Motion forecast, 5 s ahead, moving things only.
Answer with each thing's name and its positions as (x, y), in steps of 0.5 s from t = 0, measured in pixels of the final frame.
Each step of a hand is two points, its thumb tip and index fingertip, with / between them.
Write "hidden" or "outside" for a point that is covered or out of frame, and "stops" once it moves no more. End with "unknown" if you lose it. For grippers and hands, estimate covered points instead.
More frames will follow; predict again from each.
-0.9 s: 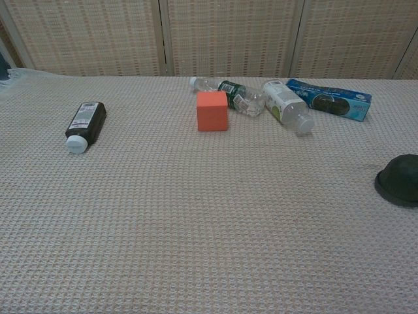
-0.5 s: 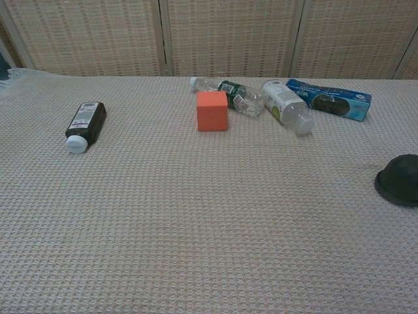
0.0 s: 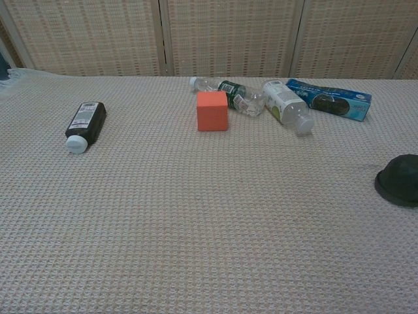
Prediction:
black dice cup cover: (404, 178) (404, 178) (404, 178) (404, 178) (403, 176) (402, 165) (392, 123) (411, 137) (400, 136) (398, 139) (417, 105)
black round dice tray: (402, 188) (402, 188) (402, 188) (402, 188) (401, 185) (400, 174) (390, 132) (410, 145) (398, 145) (396, 149) (417, 113)
black robot hand: outside (417, 169)/(392, 135) (417, 186)/(377, 150) (416, 195)/(370, 155) (406, 196)/(374, 167) (405, 184)/(376, 158) (402, 145)/(365, 112) (414, 157)/(390, 127) (408, 157)/(374, 127) (409, 160)/(370, 130) (417, 124)/(417, 95)

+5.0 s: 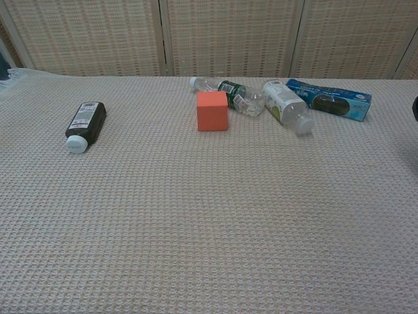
black dice cup cover: (417, 105) (392, 125) (402, 121) (415, 134) (401, 167) (395, 173) (399, 173) (397, 172) (395, 171) (397, 158) (417, 152)
black round dice tray: (417, 113) (389, 133) (398, 128) (413, 142) (400, 177) (393, 183) (397, 181) (394, 182) (392, 181) (390, 179) (389, 179)
black robot hand: (417, 124)/(417, 95) (405, 144)/(366, 114) (413, 139)/(376, 109) (416, 154)/(389, 121) (405, 190)/(376, 160) (400, 195)/(369, 166) (408, 195)/(366, 149) (415, 180)/(368, 138) (417, 173)/(374, 144) (412, 163)/(383, 138) (417, 160)/(406, 132)

